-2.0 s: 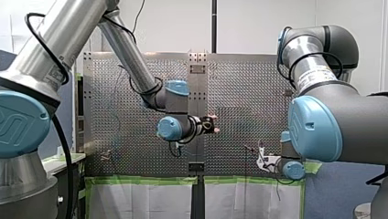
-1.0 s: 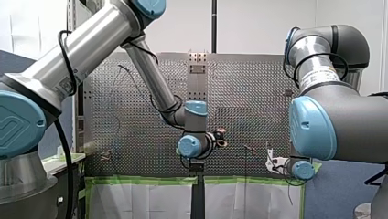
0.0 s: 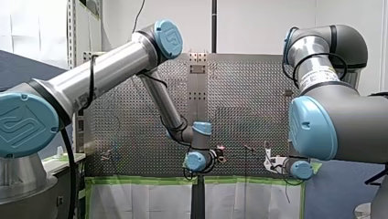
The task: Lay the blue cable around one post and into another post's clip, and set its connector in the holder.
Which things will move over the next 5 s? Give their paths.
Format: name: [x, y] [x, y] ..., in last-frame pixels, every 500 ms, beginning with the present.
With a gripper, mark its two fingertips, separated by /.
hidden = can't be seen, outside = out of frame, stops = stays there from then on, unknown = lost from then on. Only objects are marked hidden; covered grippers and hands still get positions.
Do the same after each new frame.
right gripper: [266, 142]/[268, 143] [267, 142]/[269, 143] [268, 142]/[271, 142] [269, 142]/[272, 142] [270, 142]/[272, 143] [270, 143]/[272, 143] [271, 139]/[273, 140] [273, 137]/[276, 137] [275, 134]/[277, 135] stops

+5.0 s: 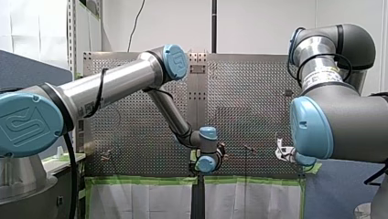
left gripper: [224, 144]/[227, 156] [223, 149]/[226, 161] [222, 152]/[225, 163] [224, 152]/[227, 162] [227, 150]/[229, 161] [227, 149]/[229, 159] [226, 148]/[228, 159] [224, 148]/[226, 159] [228, 148]/[229, 159] [227, 145]/[228, 156] [227, 143]/[228, 153]
right gripper: [276, 133]/[279, 134] [276, 139]/[279, 139] [275, 141]/[278, 141] [275, 138]/[278, 138] [277, 136]/[279, 137] [279, 136]/[282, 136] [279, 137]/[281, 138] stops

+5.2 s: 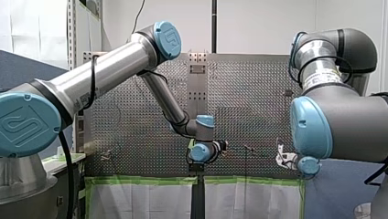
left gripper: [227, 142]/[227, 152] [226, 142]/[227, 152] [226, 142]/[226, 152] [223, 141]/[224, 152] [219, 141]/[219, 151] [215, 140]/[215, 151] [212, 148]/[213, 159] [210, 156]/[212, 167] [220, 152]/[219, 162] [221, 148]/[220, 159] [220, 144]/[219, 156]
right gripper: [278, 139]/[280, 140] [276, 144]/[278, 145] [275, 138]/[278, 139] [277, 134]/[279, 135] [278, 135]/[281, 136] [280, 136]/[283, 137] [279, 142]/[282, 143] [279, 149]/[282, 149] [283, 141]/[285, 141] [286, 137]/[289, 137] [286, 136]/[288, 136]

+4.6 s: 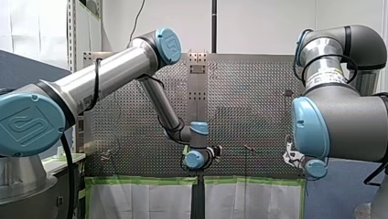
left gripper: [221, 147]/[220, 159] [219, 143]/[219, 155] [219, 148]/[218, 159] [217, 147]/[216, 158] [215, 145]/[214, 157] [213, 144]/[213, 156] [212, 143]/[212, 154] [213, 142]/[213, 154] [215, 143]/[214, 155] [221, 143]/[218, 156] [232, 144]/[229, 157]

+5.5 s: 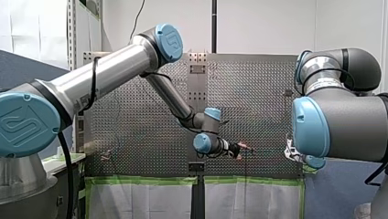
left gripper: [244, 145]/[240, 158] [243, 141]/[240, 154] [242, 137]/[241, 150] [242, 135]/[240, 147] [241, 135]/[240, 147] [241, 134]/[239, 147] [240, 135]/[239, 148] [232, 135]/[231, 148] [218, 126]/[218, 139] [214, 117]/[214, 130] [206, 109]/[205, 122]
right gripper: [287, 134]/[290, 135] [287, 135]/[290, 135] [287, 135]/[290, 136] [287, 136]/[290, 136] [287, 136]/[290, 136] [286, 134]/[289, 134] [283, 124]/[286, 125] [283, 114]/[286, 115] stops

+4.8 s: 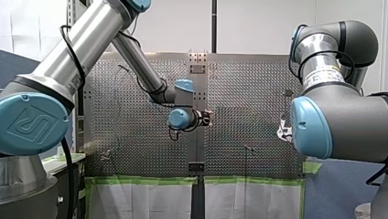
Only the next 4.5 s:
left gripper: [212, 112]/[211, 125] [192, 106]/[190, 118] [169, 100]/[166, 111] [148, 93]/[146, 105] [134, 90]/[132, 102] [125, 87]/[123, 99] [124, 85]/[123, 97] [126, 84]/[125, 97] [125, 87]/[124, 99] [123, 87]/[121, 99]

